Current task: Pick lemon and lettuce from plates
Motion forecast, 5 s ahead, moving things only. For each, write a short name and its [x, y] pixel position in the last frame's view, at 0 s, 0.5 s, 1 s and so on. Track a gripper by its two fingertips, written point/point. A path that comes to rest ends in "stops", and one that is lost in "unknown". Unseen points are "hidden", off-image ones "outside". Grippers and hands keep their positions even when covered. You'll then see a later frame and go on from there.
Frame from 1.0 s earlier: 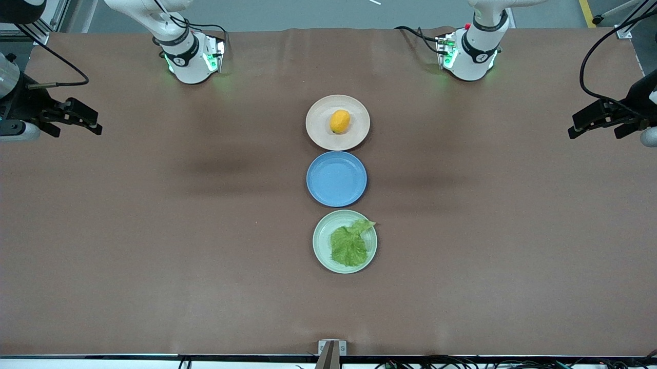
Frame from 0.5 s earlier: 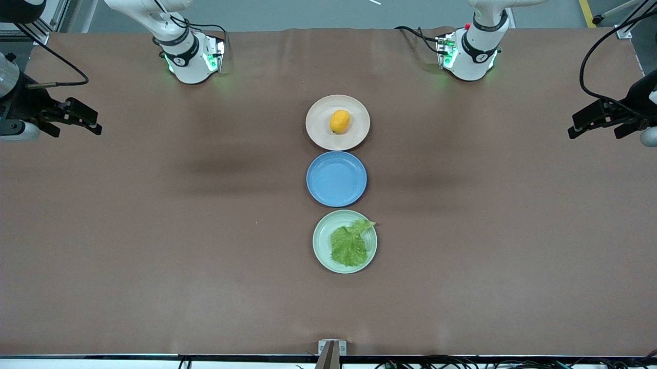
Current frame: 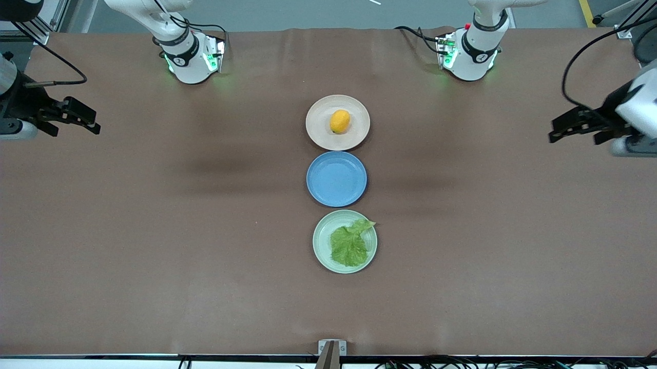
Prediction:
yellow lemon: [340, 121] [340, 121] [340, 121] [340, 121] [340, 121] [340, 121] [340, 121] [340, 121] [339, 122] [312, 141] [236, 176]
green lettuce leaf: [350, 244] [350, 244] [350, 244] [350, 244] [350, 244] [350, 244] [351, 245] [352, 249] [375, 246] [422, 224] [449, 207]
robot's left gripper: [547, 140]/[587, 142] [454, 172]/[489, 174] [390, 207]/[420, 208] [355, 223]/[383, 221] [347, 241]/[373, 238] [344, 242]/[365, 239] [352, 243]/[360, 242] [354, 245]/[355, 245] [366, 249]/[367, 249] [426, 223]/[427, 222] [451, 205]/[451, 205]
robot's right gripper: [59, 133]/[98, 131] [57, 138]/[96, 137] [84, 175]/[118, 174] [170, 153]/[203, 159] [270, 125]/[298, 134] [314, 121]/[338, 130] [323, 123]/[346, 132] [326, 122]/[347, 130] [332, 120]/[347, 126] [314, 136]/[330, 142] [227, 175]/[245, 179]

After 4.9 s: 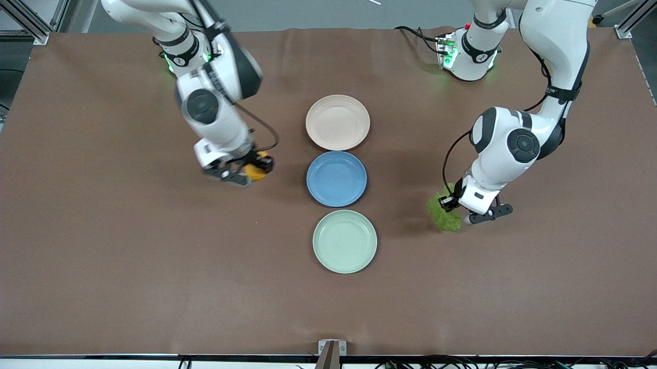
yellow lemon: [257, 167] [196, 192] [186, 197] [177, 201] stops
green lettuce leaf: [446, 210] [455, 201] [458, 197] [461, 194] stops
robot's left gripper: [446, 209]/[447, 209] [462, 194]/[463, 194] [467, 189]/[468, 189] [466, 194]/[480, 196] [480, 193]/[510, 197] [516, 172]/[553, 174] [540, 161]/[581, 162] [558, 145]/[601, 146] [558, 139]/[602, 140] stops
robot's right gripper: [248, 166]/[266, 171] [168, 197]/[187, 198] [166, 202]/[183, 203] [169, 203]/[186, 201] [166, 204]/[186, 202] [124, 208]/[154, 205] [79, 202]/[115, 198] [71, 198]/[108, 194] [60, 174]/[98, 171] [59, 153]/[97, 150] [58, 149]/[96, 146]

